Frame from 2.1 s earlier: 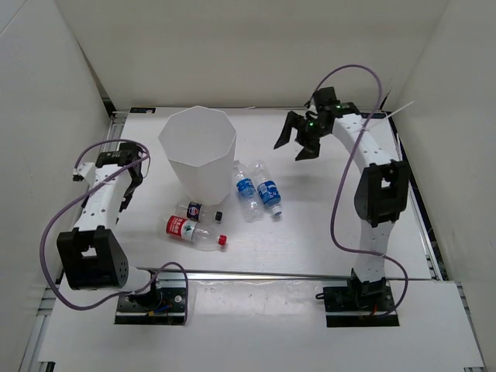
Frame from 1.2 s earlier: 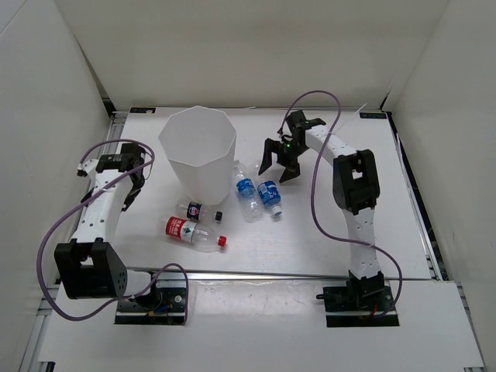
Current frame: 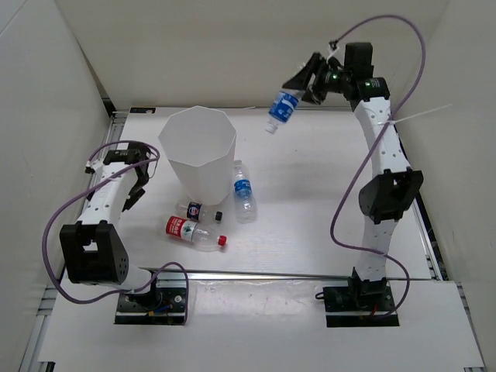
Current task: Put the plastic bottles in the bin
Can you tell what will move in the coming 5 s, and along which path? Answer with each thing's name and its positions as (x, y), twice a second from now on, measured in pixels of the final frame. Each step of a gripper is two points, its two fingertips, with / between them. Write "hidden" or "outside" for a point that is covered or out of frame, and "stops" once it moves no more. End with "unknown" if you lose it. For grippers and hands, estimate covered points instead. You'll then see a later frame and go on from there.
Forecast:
clear bottle with wide blue label: (287, 101) (224, 93) (216, 111) (207, 154) (202, 167) (206, 165) (203, 169) hidden (203, 167) stops
clear bottle with narrow blue label: (243, 192) (243, 191) (243, 191) (243, 192) (243, 192) (243, 192) (245, 193) (256, 151) (266, 70) (224, 82) (205, 130)
robot's left gripper: (108, 223)/(126, 206) (111, 218)/(131, 201) (112, 213)/(134, 194) (117, 214)/(141, 196) (121, 219)/(145, 202) (129, 218)/(154, 202) (129, 222)/(154, 207) (131, 220)/(155, 205) (134, 215)/(158, 199) (136, 212)/(160, 196) (135, 219)/(156, 200)
robot's right gripper: (282, 87)/(291, 96) (219, 79)/(227, 82) (209, 99)/(220, 100) (251, 104)/(274, 108) (254, 195)/(275, 197) (241, 180)/(258, 185) (239, 181)/(253, 188) (259, 177)/(267, 182) (277, 57)/(283, 64) (203, 88)/(210, 91) (203, 107)/(222, 111)

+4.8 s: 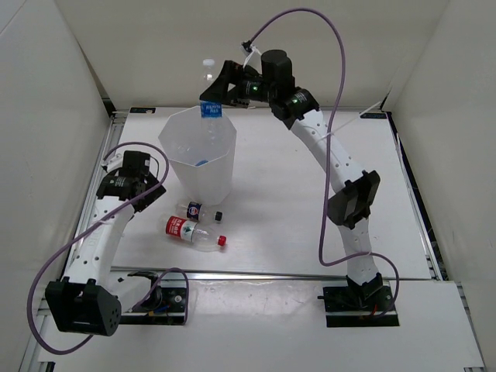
clear bottle with narrow blue label: (211, 106) (195, 170) stops
clear bottle with red label and cap: (193, 232) (193, 232) (193, 232) (193, 234) (177, 215) (152, 173) (150, 129) (194, 134) (205, 146) (202, 149) (201, 149)
robot's left gripper: (133, 213)/(155, 195) (148, 232)/(163, 208) (171, 240)/(175, 214) (172, 245)/(178, 220) (161, 234)/(165, 217) (112, 170)/(121, 152) (110, 116)/(120, 99) (145, 114)/(164, 93) (122, 178)/(132, 153) (165, 228)/(171, 206) (167, 230)/(173, 208)
robot's right gripper: (200, 97)/(217, 101) (235, 96)/(256, 100) (280, 78)/(299, 88) (276, 86)/(295, 97) (281, 89)/(301, 98) (282, 89)/(302, 99) (281, 91)/(301, 101) (281, 97)/(301, 106) (288, 97)/(309, 108) (288, 98)/(308, 109) (286, 100)/(305, 111)

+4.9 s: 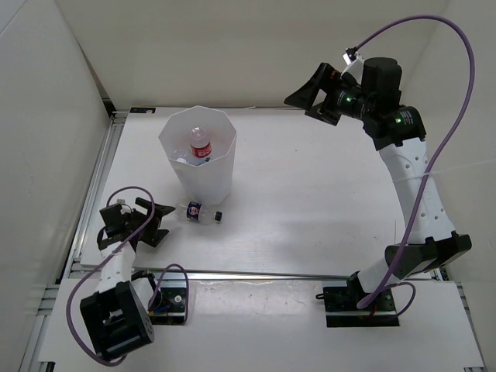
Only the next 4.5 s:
small Pepsi bottle with black cap: (198, 212) (198, 212) (198, 212) (198, 212) (200, 223) (185, 190) (173, 150) (184, 135) (201, 150) (190, 157)
robot's left gripper: (167, 229)/(173, 208) (171, 223)/(178, 202) (176, 214)/(184, 194) (181, 215)/(188, 198) (183, 224)/(189, 209) (165, 192)/(170, 179) (153, 143)/(160, 132) (156, 102)/(166, 91) (150, 118)/(168, 103) (103, 183)/(125, 163)
robot's right gripper: (286, 100)/(305, 111) (287, 101)/(306, 112) (289, 100)/(309, 110) (291, 100)/(311, 110) (291, 100)/(311, 110) (287, 101)/(307, 112) (293, 104)/(312, 117) (292, 104)/(311, 117) (304, 104)/(322, 119) (317, 109)/(340, 123)

